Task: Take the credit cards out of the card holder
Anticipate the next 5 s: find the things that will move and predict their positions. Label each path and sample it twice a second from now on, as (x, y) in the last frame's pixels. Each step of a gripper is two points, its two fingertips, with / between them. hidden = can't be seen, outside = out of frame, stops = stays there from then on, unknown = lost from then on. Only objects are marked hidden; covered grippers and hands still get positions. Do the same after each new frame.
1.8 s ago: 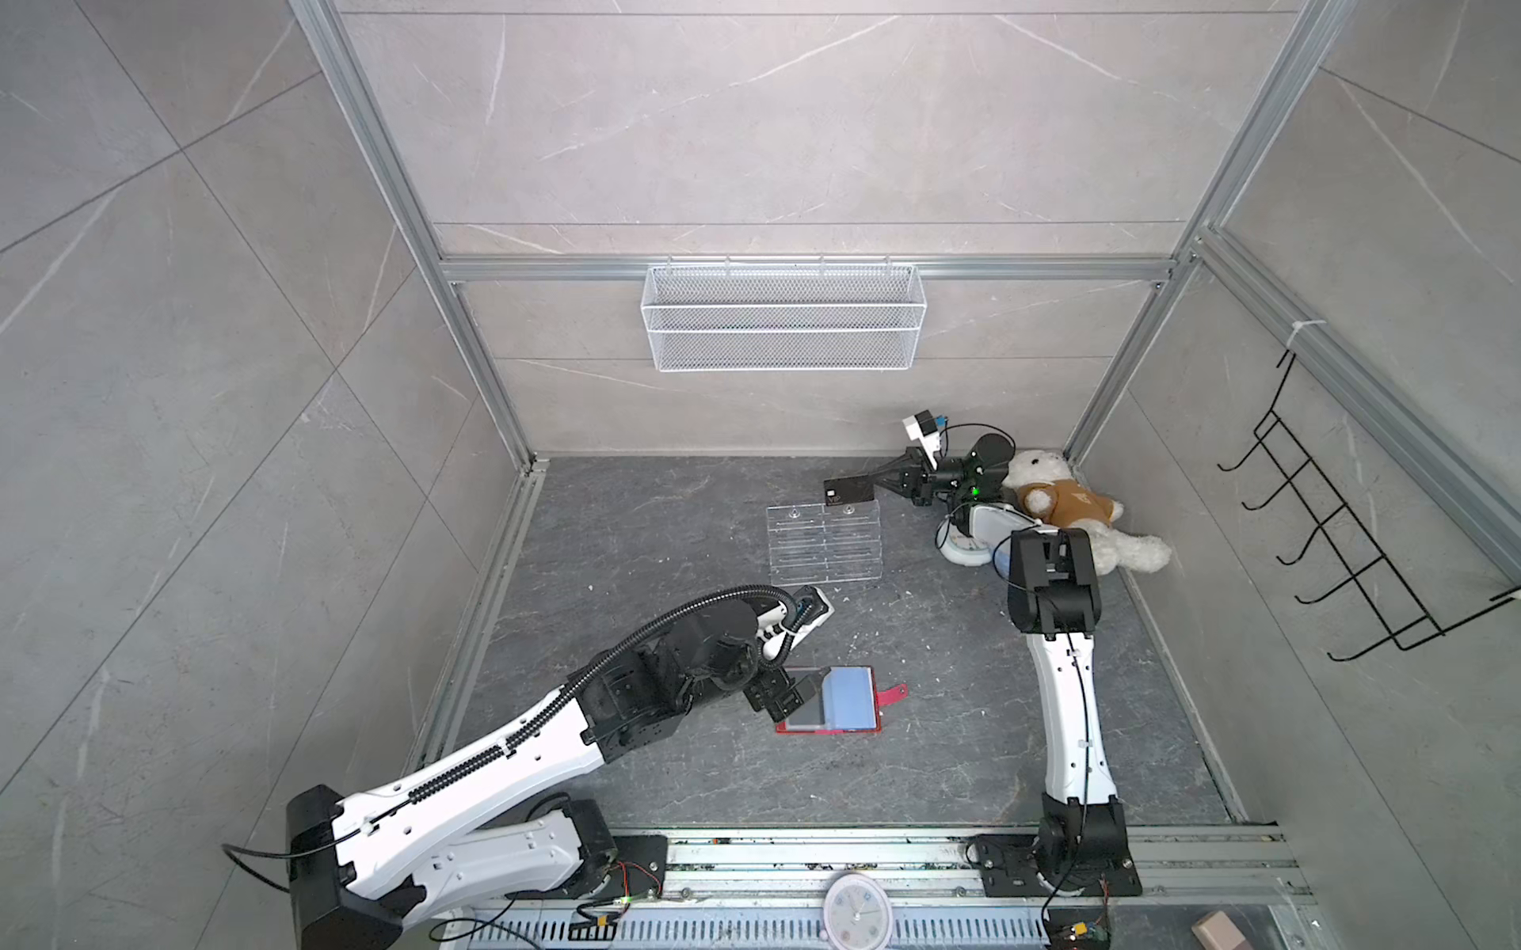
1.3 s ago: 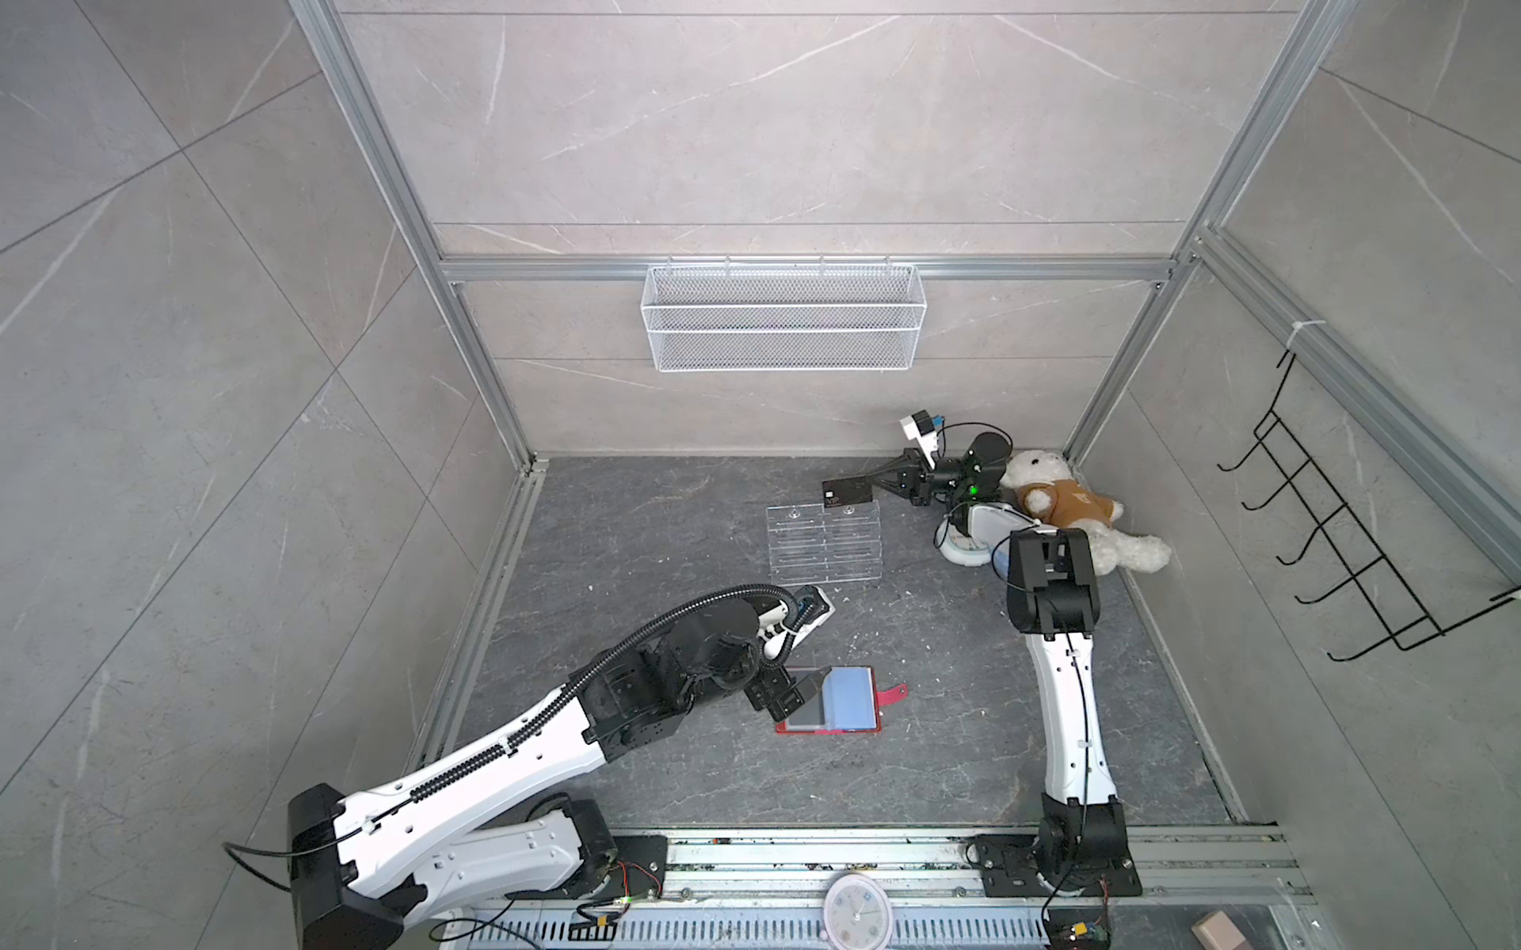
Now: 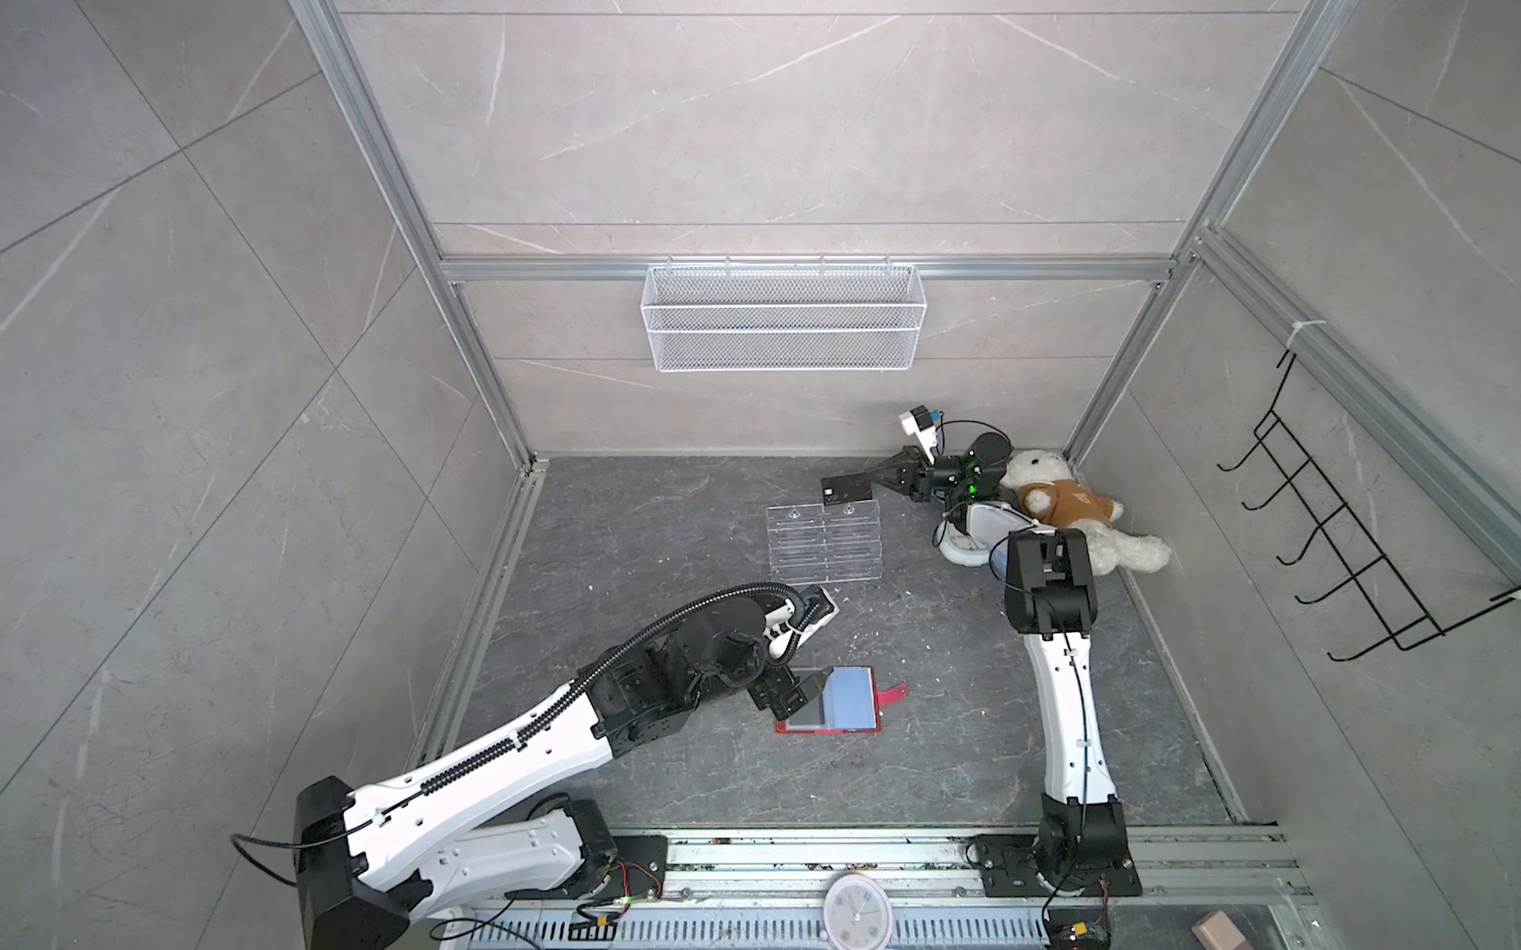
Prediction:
robot's left gripper: (786, 605)/(827, 669) (783, 602)/(825, 666) (782, 601)/(824, 666) (782, 601)/(824, 666) (782, 601)/(824, 666) (774, 587)/(818, 647) (792, 467)/(819, 499) (826, 446)/(838, 469) (828, 463)/(839, 482) (832, 480)/(839, 493) (836, 484)/(840, 494)

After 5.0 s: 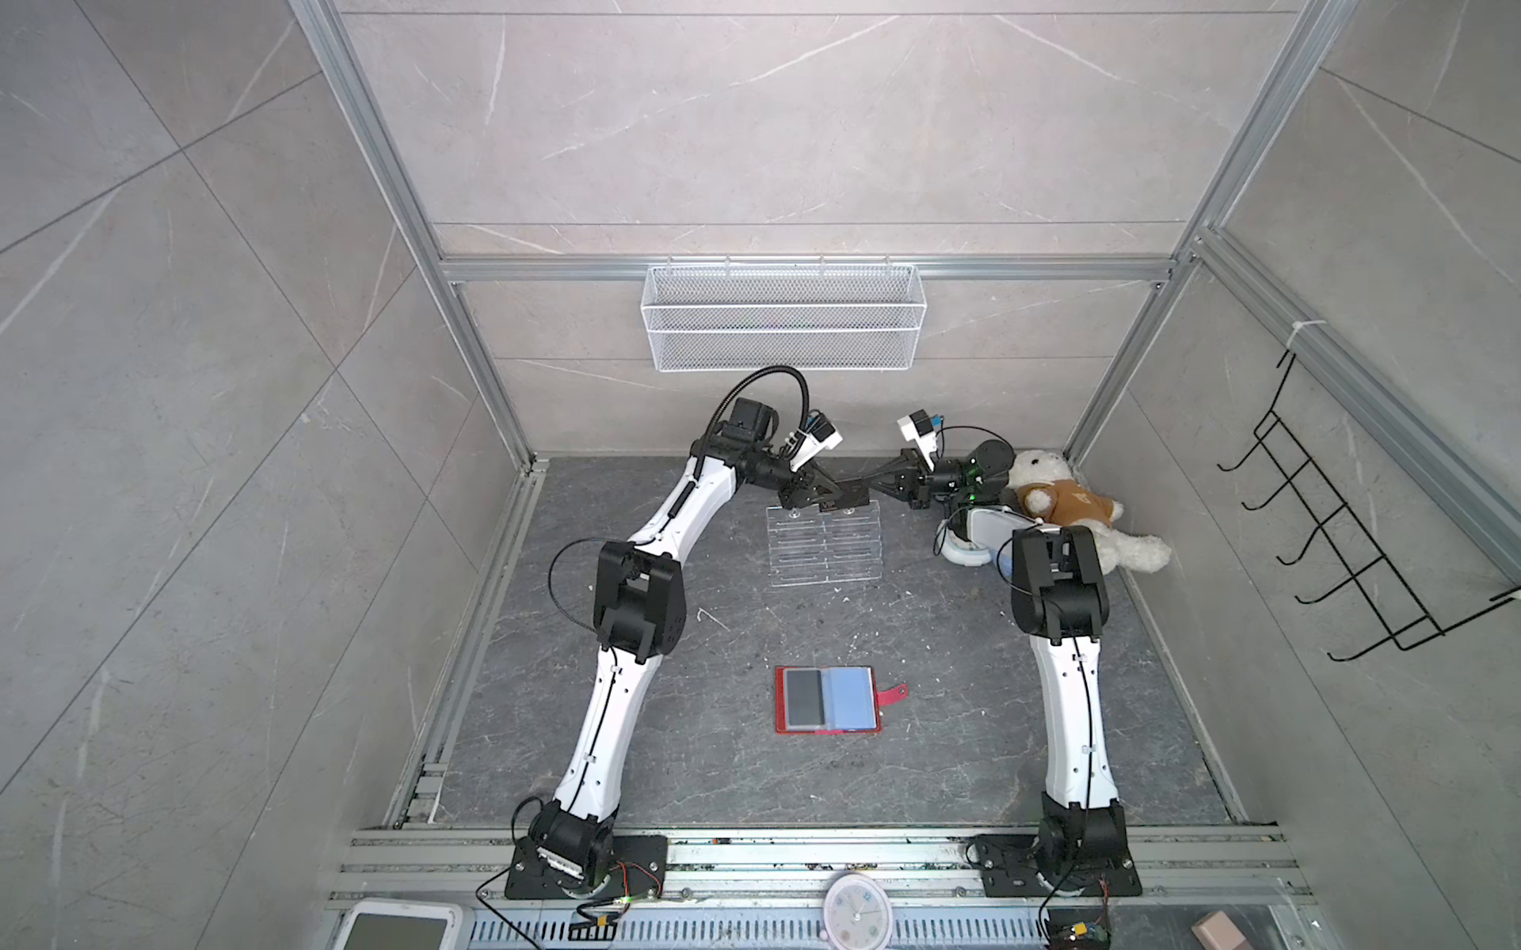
black credit card: (844, 494) (839, 498) (829, 507) (810, 521) (800, 534) (799, 539) (799, 540) (801, 543) (804, 550) (809, 553) (827, 547)
clear acrylic card rack: (822, 541) (822, 541) (822, 541) (822, 541) (822, 541) (823, 541) (827, 546) (837, 562) (837, 577) stops
robot's left gripper: (836, 484)/(840, 494) (840, 497)/(840, 498) (824, 502)/(825, 503) (804, 518)/(804, 519) (796, 534)/(796, 535) (794, 540)/(795, 542) (794, 542)/(794, 543) (795, 543)/(796, 544) (799, 551)/(799, 553) (805, 559)/(805, 560) (822, 546)/(822, 548)
robot's right gripper: (863, 480)/(862, 479) (865, 486)/(861, 478) (920, 424)/(914, 411) (891, 439)/(927, 440) (875, 502)/(910, 503) (864, 511)/(887, 511) (870, 509)/(879, 509) (881, 524)/(889, 525) (881, 552)/(890, 554) (866, 544)/(902, 552) (914, 504)/(972, 504)

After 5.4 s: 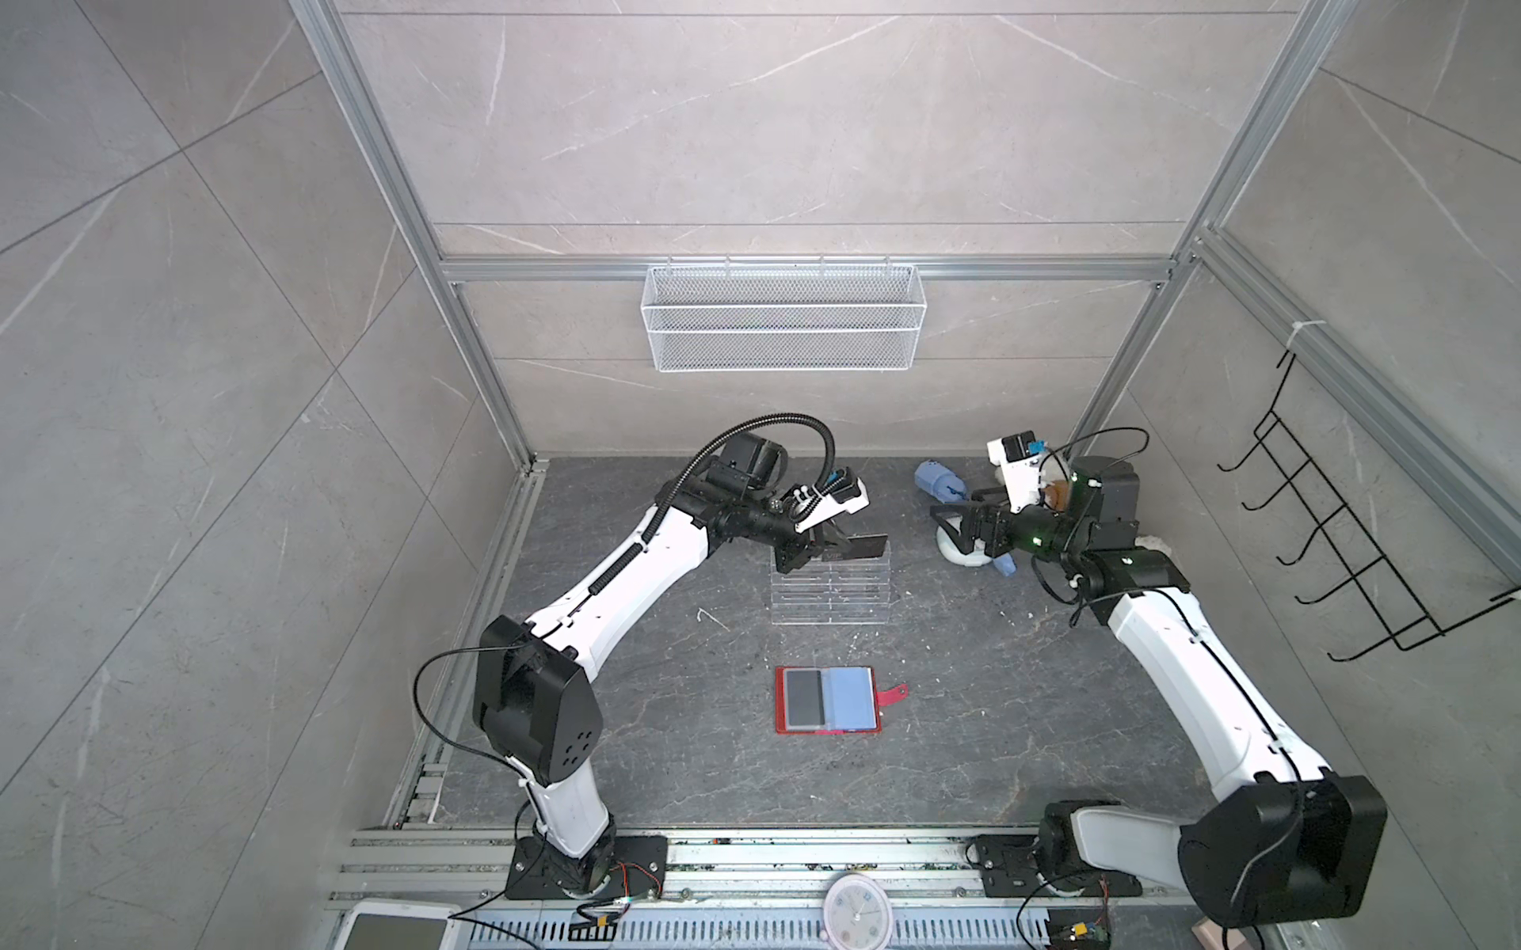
black credit card: (853, 549) (860, 560) (863, 568) (863, 572) (863, 582) (863, 586) (860, 568) (867, 532) (863, 530) (859, 538) (859, 543)
robot's left gripper: (848, 546)/(849, 547) (856, 560)/(857, 562) (863, 567)/(863, 568) (861, 576)/(861, 578) (861, 584)/(861, 586) (861, 586)/(861, 587) (856, 545)/(864, 584) (792, 507)/(819, 572) (739, 530)/(774, 594) stops
robot's right gripper: (932, 509)/(971, 494) (891, 590)/(899, 556) (886, 594)/(892, 562) (897, 592)/(906, 559) (890, 592)/(894, 568) (888, 589)/(888, 587) (884, 571)/(884, 569) (889, 535)/(889, 533) stops

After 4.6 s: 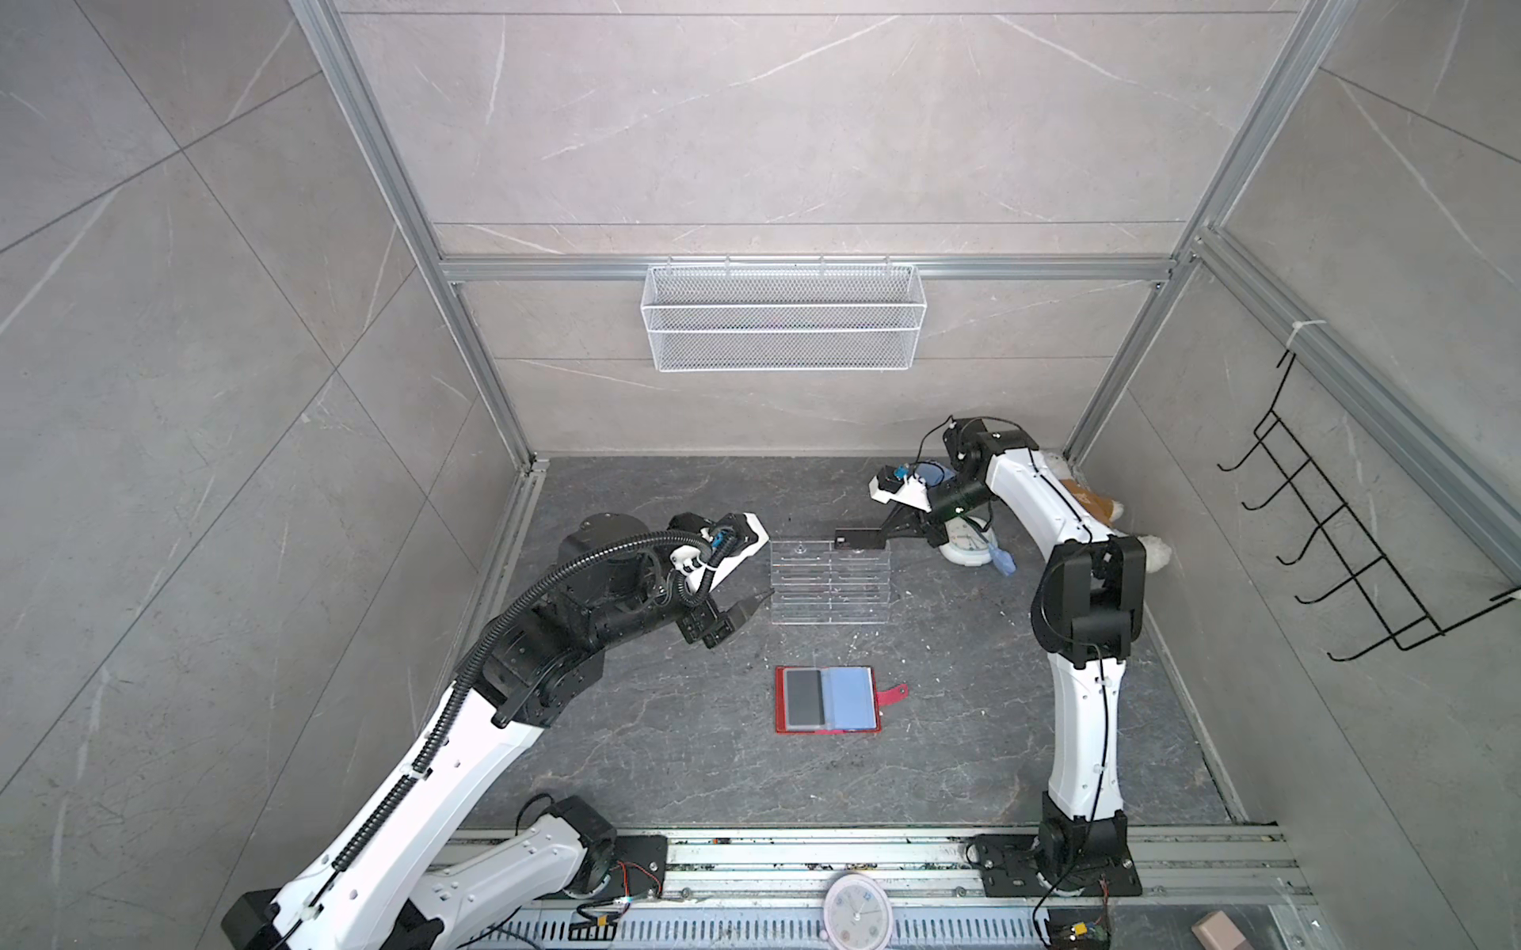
robot's left gripper: (734, 532)/(770, 592) (735, 534)/(770, 593) (735, 540)/(771, 599) (723, 578)/(769, 612) (715, 655)/(759, 656) (738, 687)/(771, 671) (761, 699)/(787, 677) (773, 695)/(791, 676) (790, 696)/(794, 692) stops
robot's right gripper: (880, 536)/(880, 535) (880, 544)/(878, 536) (876, 522)/(878, 492) (894, 466)/(929, 428) (935, 489)/(975, 483) (935, 581)/(967, 581) (905, 649)/(916, 652) (853, 705)/(855, 705) stops

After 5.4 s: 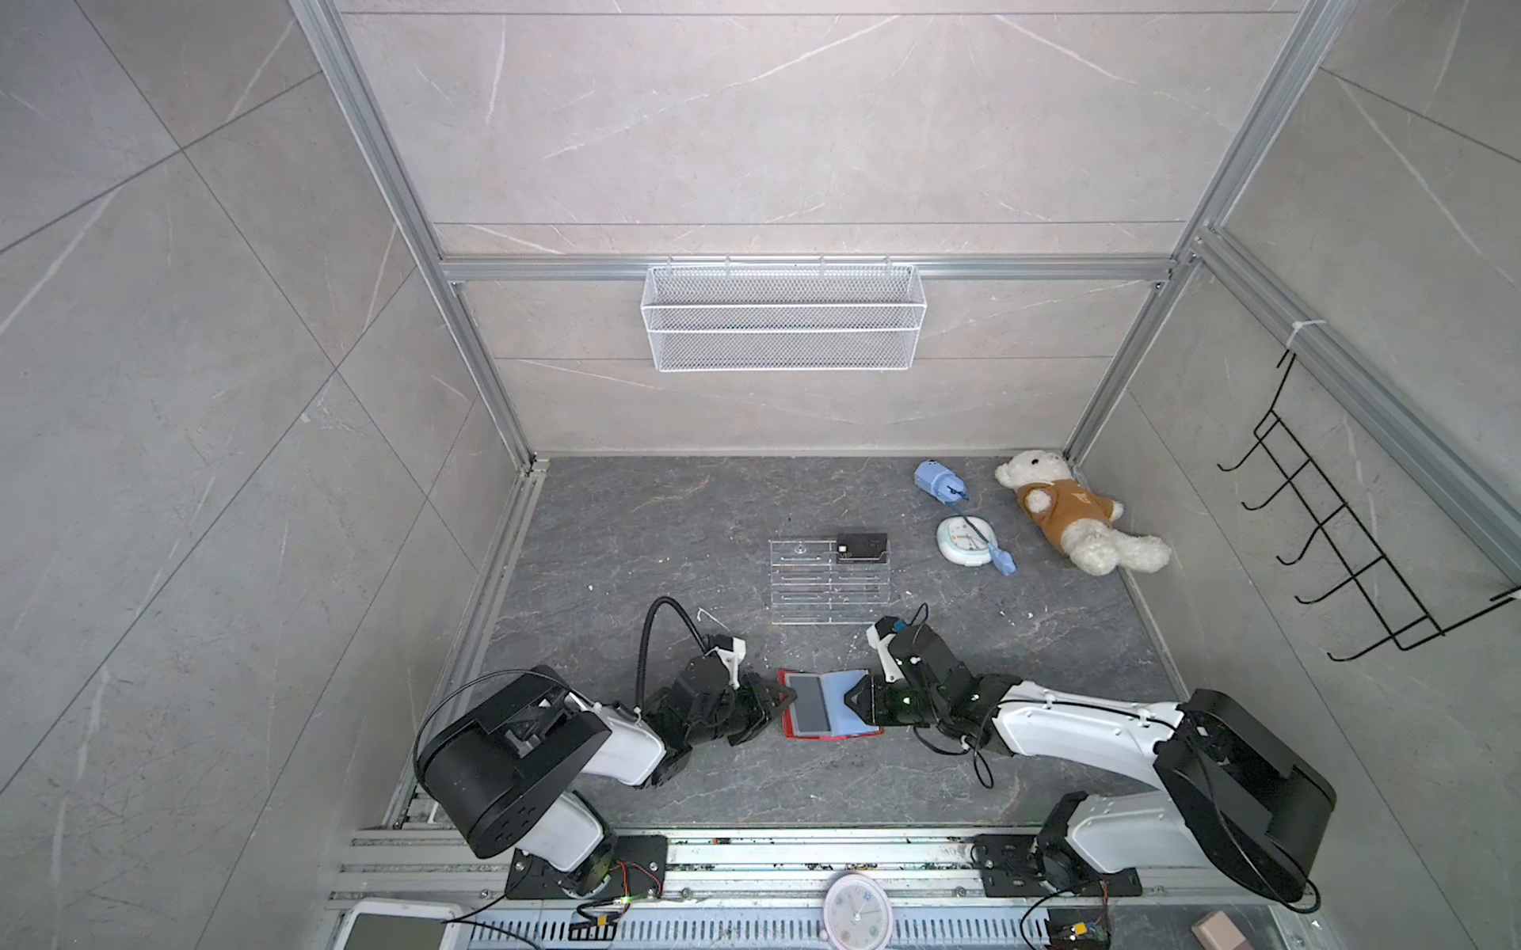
robot's left gripper: (790, 700)/(795, 696) (790, 697)/(794, 693) (791, 694)/(792, 693) (791, 695)/(791, 694) (791, 697)/(792, 696) (791, 698)/(792, 698) (791, 699)/(791, 698) (787, 703)/(788, 703) (783, 700)/(784, 699) (748, 691)/(779, 683) (783, 694)/(811, 685)
robot's right gripper: (845, 700)/(858, 700) (825, 704)/(856, 701) (798, 717)/(849, 703) (804, 717)/(857, 703) (800, 720)/(854, 706) (796, 720)/(851, 704) (802, 716)/(859, 700) (812, 708)/(870, 694) (852, 687)/(912, 674) (902, 675)/(926, 671) (878, 697)/(880, 697)

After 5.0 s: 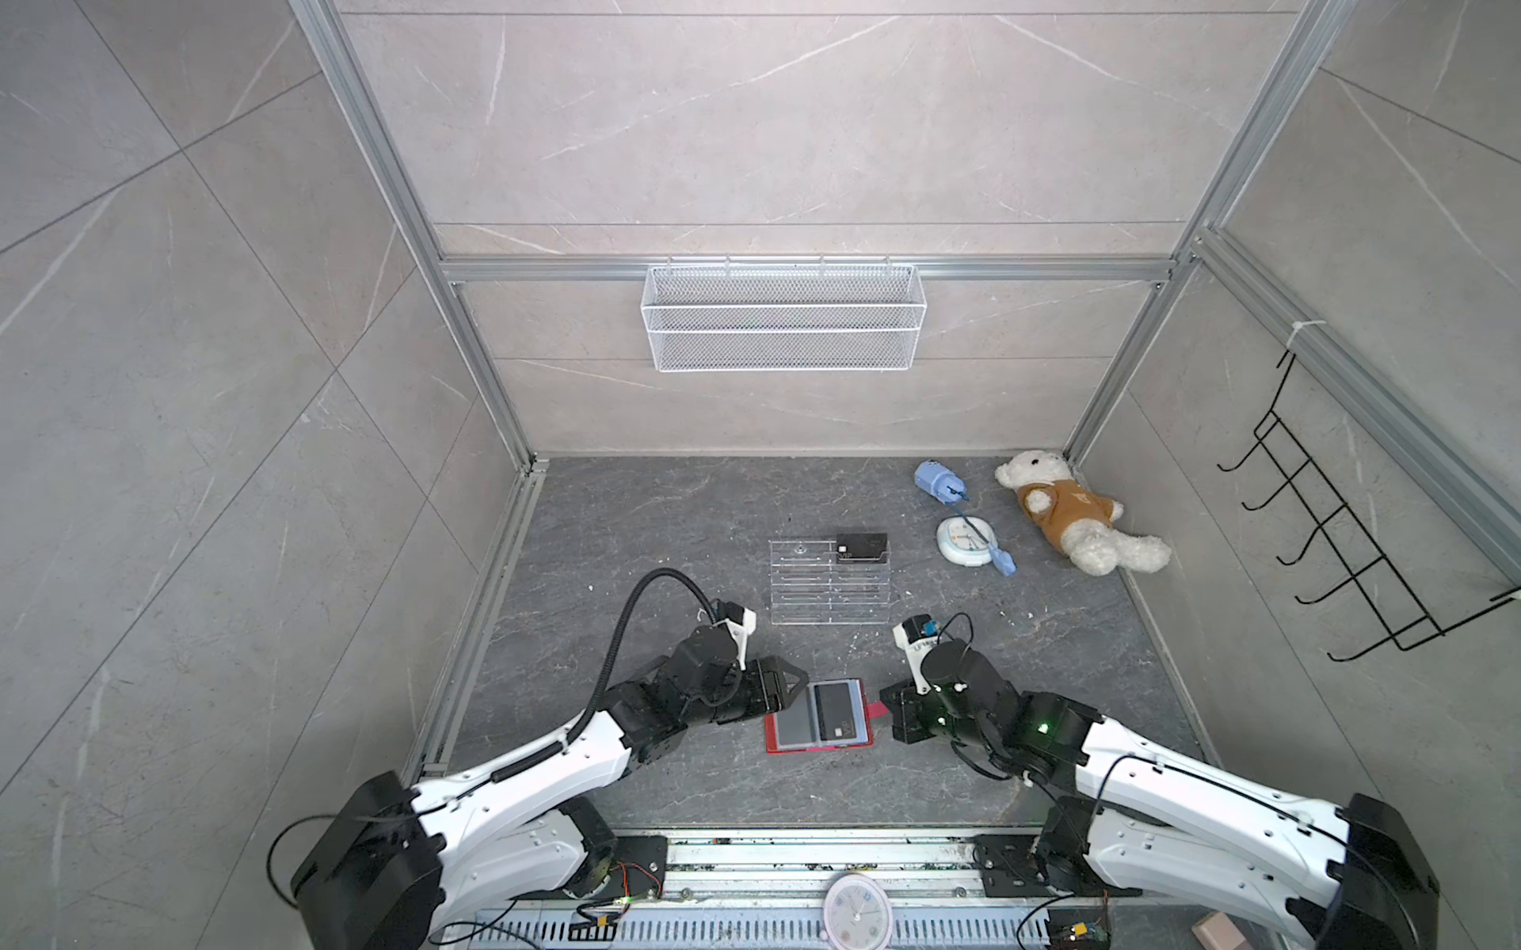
black credit card: (834, 710) (834, 710) (834, 710) (833, 710) (828, 710) (826, 710) (821, 710) (818, 710) (799, 706) (804, 678) (806, 670)
robot's left gripper: (778, 688)/(807, 679) (809, 714)/(828, 703) (809, 717)/(825, 706) (807, 723)/(821, 713) (809, 719)/(818, 712) (810, 716)/(811, 716) (802, 719)/(810, 713) (812, 711)/(813, 710) (790, 707)/(791, 706) (797, 680)/(798, 680) (803, 669)/(804, 671)
robot's right gripper: (881, 695)/(883, 695) (855, 715)/(857, 715) (846, 711)/(848, 711) (848, 714)/(849, 714) (843, 714)/(845, 714) (842, 714)/(844, 714) (841, 715)/(842, 714) (840, 714)/(841, 714) (844, 717)/(846, 717) (849, 663)/(884, 645) (878, 660)/(929, 626)

